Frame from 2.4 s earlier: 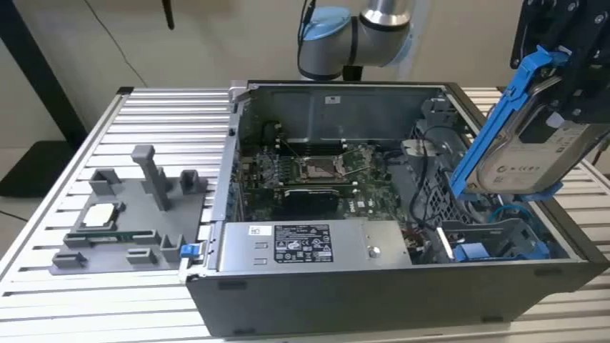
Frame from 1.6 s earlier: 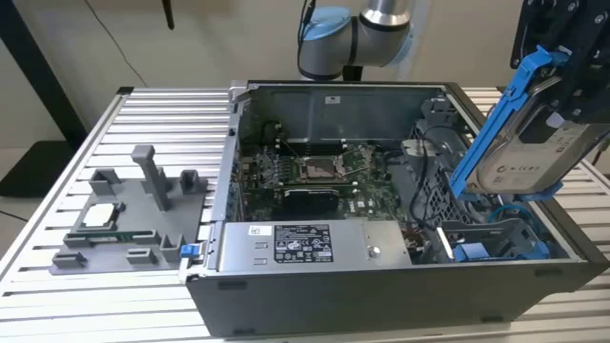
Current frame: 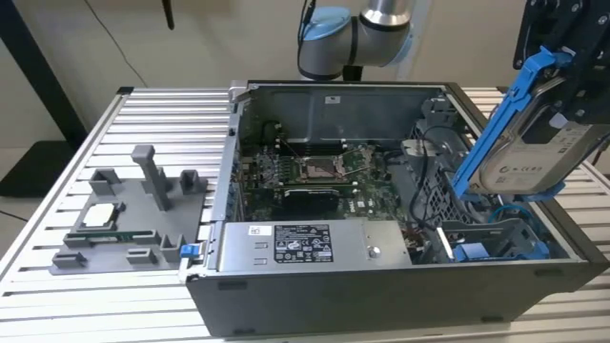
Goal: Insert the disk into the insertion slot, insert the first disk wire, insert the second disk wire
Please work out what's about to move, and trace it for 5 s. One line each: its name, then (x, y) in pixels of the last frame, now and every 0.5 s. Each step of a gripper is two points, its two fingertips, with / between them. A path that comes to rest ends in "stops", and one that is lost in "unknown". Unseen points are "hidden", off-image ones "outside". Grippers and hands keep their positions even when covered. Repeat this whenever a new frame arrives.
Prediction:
hard disk in blue caddy: (542, 131) (542, 132) (542, 134) (541, 137) (540, 141) (540, 147) (539, 152) (538, 156) (537, 159) (536, 162) (535, 164)
gripper: (526, 133)/(526, 133) (526, 133)/(526, 133) (526, 134)/(526, 134) (525, 137)/(525, 137) (523, 142)/(523, 142) (522, 146)/(522, 146) (522, 150)/(522, 150) (521, 154)/(521, 154) (521, 157)/(521, 157) stops

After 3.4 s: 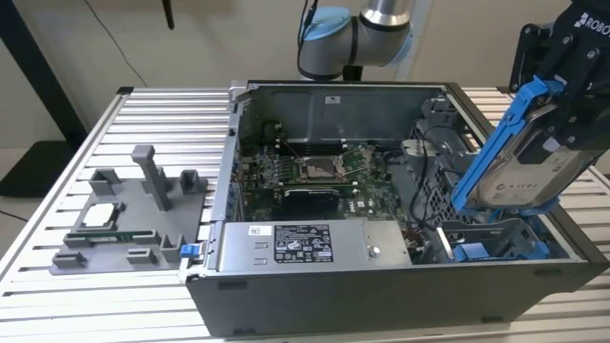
hard disk in blue caddy: (539, 155) (537, 158) (536, 161) (535, 164) (534, 167) (533, 170) (531, 173) (529, 176) (528, 179) (525, 182) (523, 185)
gripper: (522, 153)/(522, 153) (521, 157)/(521, 157) (520, 159)/(520, 159) (519, 161)/(519, 161) (518, 164)/(518, 164) (516, 166)/(516, 166) (514, 169)/(514, 169) (513, 173)/(513, 173) (512, 175)/(512, 175) (511, 178)/(511, 178) (509, 182)/(509, 182)

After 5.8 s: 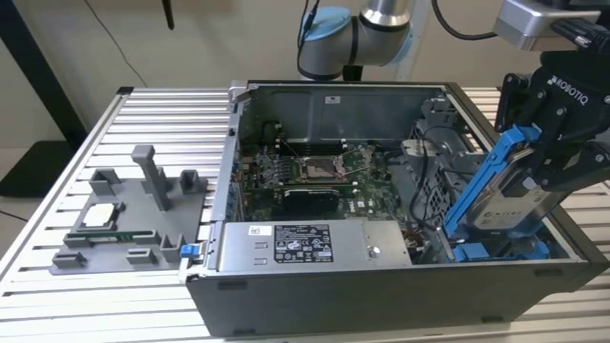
hard disk in blue caddy: (520, 189) (519, 191) (518, 193) (516, 196) (513, 200) (509, 204) (506, 207) (504, 209) (498, 216) (487, 230) (479, 243)
gripper: (506, 186)/(506, 186) (506, 188)/(506, 188) (505, 190)/(505, 190) (503, 193)/(503, 193) (499, 198)/(499, 198) (495, 202)/(495, 202) (491, 204)/(491, 204) (490, 205)/(490, 205) (489, 206)/(489, 206) (476, 172)/(516, 230) (477, 172)/(517, 229)

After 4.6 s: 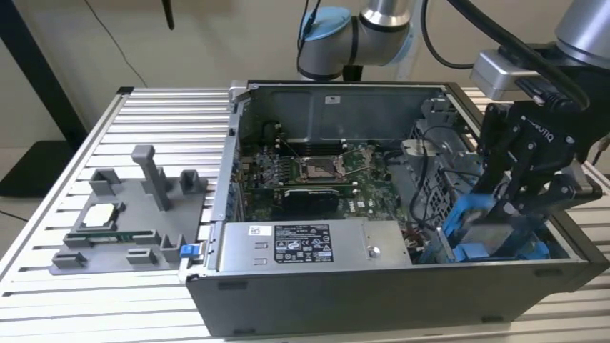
hard disk in blue caddy: (484, 233) (477, 246) (472, 255) stops
gripper: (476, 172)/(516, 230) (477, 171)/(517, 228) (479, 166)/(520, 223) (477, 161)/(516, 216) (474, 155)/(512, 209) (475, 152)/(512, 205) stops

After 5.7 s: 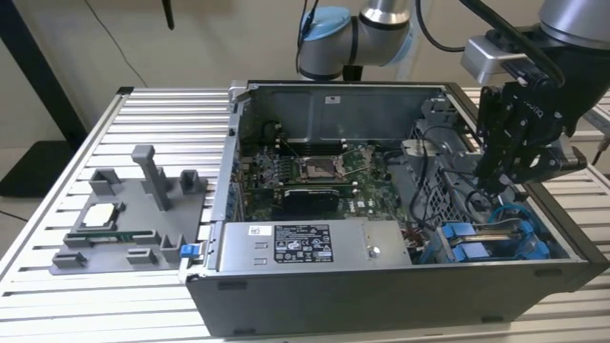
gripper: (476, 151)/(514, 202) (475, 149)/(512, 201) (487, 180)/(487, 180) (487, 180)/(487, 180) (487, 180)/(487, 180) (489, 180)/(489, 180) (491, 182)/(491, 182) (493, 184)/(493, 184) stops

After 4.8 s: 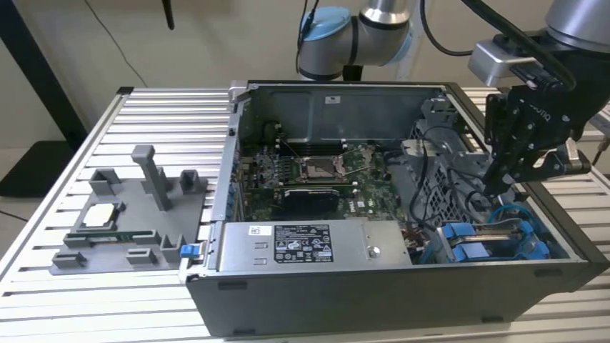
black disk cable: (467, 180) (469, 181) (471, 182) (472, 183) (474, 184) (475, 185) (477, 186) (477, 187) stops
gripper: (495, 186)/(495, 186) (498, 188)/(498, 188) (501, 191)/(501, 191) (502, 196)/(502, 196) (504, 200)/(504, 200) (506, 201)/(506, 201) (507, 203)/(507, 203) (508, 205)/(508, 205) (508, 208)/(508, 208) (509, 212)/(509, 212) (508, 213)/(508, 213)

